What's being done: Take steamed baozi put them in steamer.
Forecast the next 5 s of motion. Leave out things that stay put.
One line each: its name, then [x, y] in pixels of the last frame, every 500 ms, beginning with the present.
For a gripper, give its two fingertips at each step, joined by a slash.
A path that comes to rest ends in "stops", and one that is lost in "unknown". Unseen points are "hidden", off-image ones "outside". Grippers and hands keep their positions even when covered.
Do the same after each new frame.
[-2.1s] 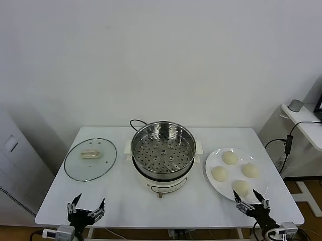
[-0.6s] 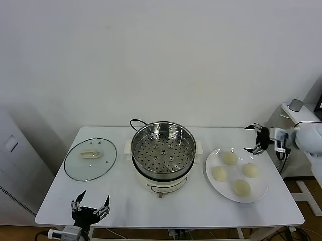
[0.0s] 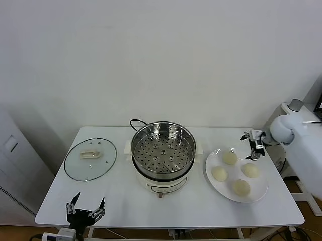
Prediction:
white steamed baozi: [230, 158] [230, 158] [230, 158] [230, 158] [231, 157] [231, 157] [228, 148] [216, 135] [197, 132] [178, 129] [162, 128]
robot's left gripper: [81, 194]/[104, 197] [80, 195]/[102, 199] [80, 195]/[103, 199] [81, 195]/[103, 199] [81, 195]/[104, 199] [84, 195]/[106, 199] [87, 193]/[109, 197] [88, 189]/[110, 194] stops
robot's right gripper: [238, 143]/[241, 160] [233, 146]/[235, 163] [232, 148]/[233, 165] [231, 149]/[232, 165] [231, 151]/[233, 165] [233, 150]/[234, 161] [230, 143]/[231, 152] [204, 120]/[207, 129] [171, 110]/[178, 118] [159, 119]/[169, 124] [156, 127]/[166, 131]

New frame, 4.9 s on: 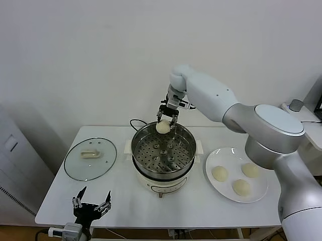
white steamed baozi: [163, 127] [160, 133] [159, 137] stops
robot's left gripper: [87, 187]/[110, 191] [88, 188]/[110, 192] [88, 188]/[111, 192] [87, 188]/[110, 192] [87, 189]/[110, 192] [87, 191]/[110, 195] [89, 194]/[112, 198] stops
robot's right gripper: [157, 126]/[167, 130] [155, 132]/[165, 136] [153, 133]/[169, 139] [165, 123]/[183, 131] [215, 111]/[224, 129] [230, 139]/[235, 157] [226, 156]/[231, 174] [221, 163]/[225, 180] [218, 166]/[222, 182] [218, 165]/[222, 182] [220, 168]/[222, 177]

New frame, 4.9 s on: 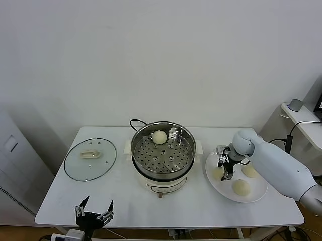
white steamed baozi: [219, 173] [221, 170] [225, 145] [196, 130] [165, 138] [151, 148] [147, 153] stops
robot's left gripper: [90, 196]/[113, 200] [92, 195]/[114, 200] [92, 190]/[114, 194] [93, 185]/[115, 189] [91, 184]/[113, 187] [92, 183]/[114, 186] [92, 183]/[115, 187] [94, 183]/[116, 187] [94, 183]/[117, 187] [95, 190]/[117, 194] [94, 194]/[116, 198]
robot's right gripper: [219, 168]/[221, 178] [223, 162]/[225, 171] [222, 134]/[223, 144] [190, 126]/[191, 135] [159, 138]/[160, 147] [148, 147]/[149, 156] [147, 148]/[147, 160] [157, 136]/[159, 152] [208, 125]/[212, 143] [235, 150]/[241, 169] [239, 167]/[246, 185]

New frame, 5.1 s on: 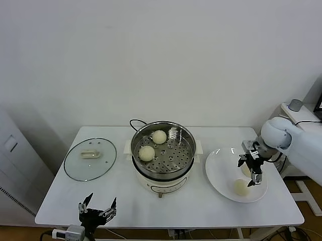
white steamed baozi: [242, 188] [242, 188] [242, 188] [242, 188] [241, 186] [238, 176] [230, 155] [198, 132] [181, 137] [172, 152] [167, 159]
robot's left gripper: [94, 194]/[116, 197] [94, 193]/[116, 197] [94, 193]/[116, 197] [94, 193]/[116, 197] [95, 193]/[116, 197] [95, 191]/[117, 195] [91, 188]/[113, 192] [87, 184]/[110, 188] stops
robot's right gripper: [239, 169]/[247, 188] [240, 175]/[248, 194] [237, 178]/[244, 197] [238, 179]/[244, 197] [239, 181]/[243, 193] [241, 177]/[244, 186] [227, 149]/[230, 158] [190, 126]/[194, 133] [174, 139]/[182, 143] [165, 155]/[174, 155] [160, 162]/[169, 162]

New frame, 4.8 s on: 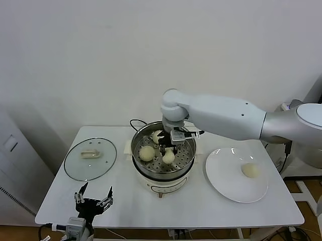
white steamed baozi: [169, 156] [165, 164] stops
robot's left gripper: [89, 183]/[111, 187] [89, 183]/[112, 187] [90, 184]/[112, 187] [92, 184]/[114, 188] [91, 182]/[114, 185] [92, 183]/[115, 186] [94, 188]/[116, 191] [95, 189]/[117, 192] [95, 190]/[117, 193] stops
robot's right gripper: [162, 159]/[171, 158] [159, 166]/[168, 165] [156, 167]/[170, 166] [156, 151]/[177, 154] [195, 121]/[209, 137] [234, 123]/[242, 141] [244, 144]/[251, 160] [249, 158]/[256, 174] [247, 161]/[254, 177] stops

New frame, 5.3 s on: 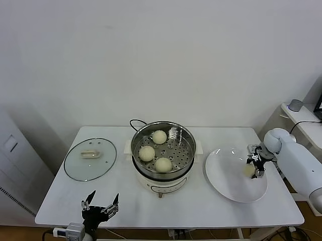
white steamed baozi: [251, 170] [248, 161] [234, 140] [203, 130] [184, 136] [180, 141] [178, 145] stops
robot's left gripper: [96, 191]/[118, 194] [96, 190]/[118, 193] [93, 188]/[115, 192] [91, 183]/[113, 188] [92, 182]/[114, 186] [92, 182]/[114, 186] [92, 182]/[114, 186] [92, 182]/[115, 186] [93, 177]/[116, 180] [91, 167]/[114, 169] [83, 158]/[106, 161]
robot's right gripper: [248, 164]/[252, 177] [250, 160]/[252, 168] [231, 131]/[233, 140] [199, 126]/[200, 134] [182, 136]/[182, 144] [177, 142]/[178, 149] [178, 138]/[179, 151] [183, 128]/[183, 145] [193, 110]/[191, 128] [202, 95]/[189, 108] [228, 129]/[212, 131]

